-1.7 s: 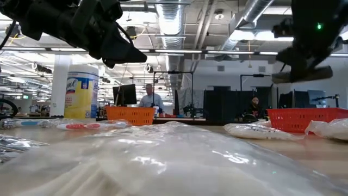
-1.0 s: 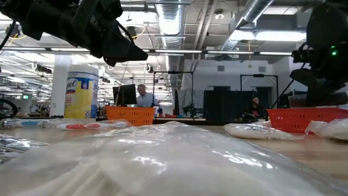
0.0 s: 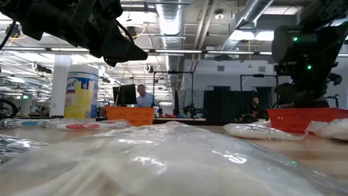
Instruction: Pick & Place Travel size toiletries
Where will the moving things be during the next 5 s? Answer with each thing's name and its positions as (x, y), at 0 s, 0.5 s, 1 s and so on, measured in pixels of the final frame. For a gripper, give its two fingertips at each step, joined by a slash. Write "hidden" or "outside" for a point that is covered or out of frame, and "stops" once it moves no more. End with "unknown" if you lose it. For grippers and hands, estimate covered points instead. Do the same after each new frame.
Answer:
robot's left gripper: (147, 56)/(147, 56) (147, 57)/(147, 57) (147, 57)/(147, 57) (147, 56)/(147, 56) (147, 56)/(147, 56) (147, 56)/(147, 56) (145, 56)/(145, 56) (157, 88)/(157, 88) (162, 102)/(162, 102) (158, 108)/(158, 108) (157, 108)/(157, 108)
robot's right gripper: (297, 112)/(297, 112) (300, 121)/(301, 120) (301, 121)/(305, 118) (277, 91)/(282, 90) (228, 43)/(230, 46) (197, 75)/(200, 75) (180, 49)/(179, 53) (180, 60)/(180, 63) (184, 69)/(184, 71) (184, 69)/(184, 72) (190, 86)/(192, 89)

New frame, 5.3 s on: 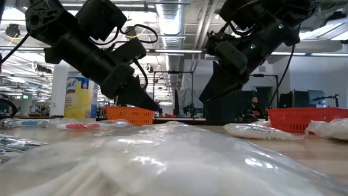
robot's left gripper: (158, 108)/(158, 108) (158, 107)/(158, 107) (159, 107)/(159, 107) (160, 105)/(160, 105) (161, 103)/(161, 103) stops
robot's right gripper: (200, 100)/(202, 102) (207, 98)/(206, 100) (207, 104)/(208, 105) (229, 107)/(229, 107) (245, 108)/(243, 106) (245, 123)/(244, 118) (236, 120)/(236, 116) (235, 120)/(235, 117) (239, 135)/(238, 130) (239, 135)/(242, 132) (239, 135)/(242, 132)

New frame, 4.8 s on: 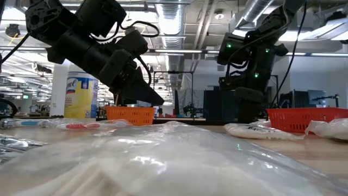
small white toiletry packet: hidden hidden hidden hidden (264, 96) (326, 83) hidden hidden hidden hidden hidden
robot's right gripper: (239, 135)/(242, 132) (239, 134)/(241, 132) (240, 134)/(241, 133) (242, 127)/(243, 127) (251, 95)/(252, 96) (321, 83)/(323, 85) outside outside outside outside outside

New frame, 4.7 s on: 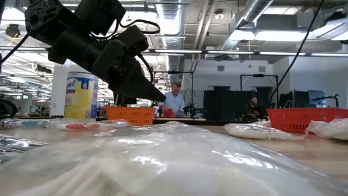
robot's right gripper: outside outside outside (321, 39)/(322, 40) (287, 28)/(287, 28) (250, 12)/(250, 12) (245, 40)/(245, 40) (257, 51)/(257, 51) (256, 41)/(256, 41) (255, 47)/(255, 47) (220, 37)/(220, 37)

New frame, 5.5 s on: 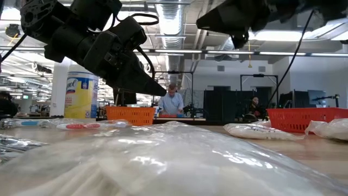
robot's left gripper: (165, 93)/(165, 93) (165, 92)/(165, 92) (163, 91)/(162, 91) (164, 91)/(164, 91) (152, 69)/(152, 69) (162, 71)/(162, 71) (165, 81)/(165, 81) stops
robot's right gripper: (197, 25)/(197, 25) (199, 4)/(199, 4) outside (208, 38)/(208, 38) (225, 44)/(225, 44) (296, 78)/(296, 78) (293, 124)/(293, 124) (282, 135)/(279, 131) (274, 149)/(270, 136) (252, 139)/(253, 131) (249, 136)/(249, 135)

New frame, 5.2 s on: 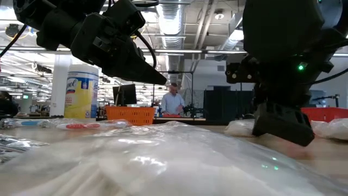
bag of cotton balls and swabs: (254, 128) (259, 97) (267, 52) (283, 32) (284, 30) (273, 30) (248, 35) (214, 27) (196, 32) (180, 40) (164, 47)
robot's left gripper: (165, 81)/(165, 81) (164, 82)/(164, 82) (164, 82)/(164, 82) (164, 82)/(164, 82) (164, 82)/(164, 82) (165, 82)/(165, 82) (149, 38)/(149, 38) (138, 44)/(136, 42) (146, 34)/(137, 22) (153, 43)/(143, 29) (156, 46)/(146, 32)
robot's right gripper: (253, 134)/(253, 133) (257, 90)/(257, 90) (261, 47)/(261, 47) outside (303, 43)/(303, 43) (286, 34)/(286, 34) (253, 18)/(253, 18) (222, 14)/(222, 14) (207, 14)/(207, 14) (177, 30)/(177, 30) (156, 33)/(156, 33)

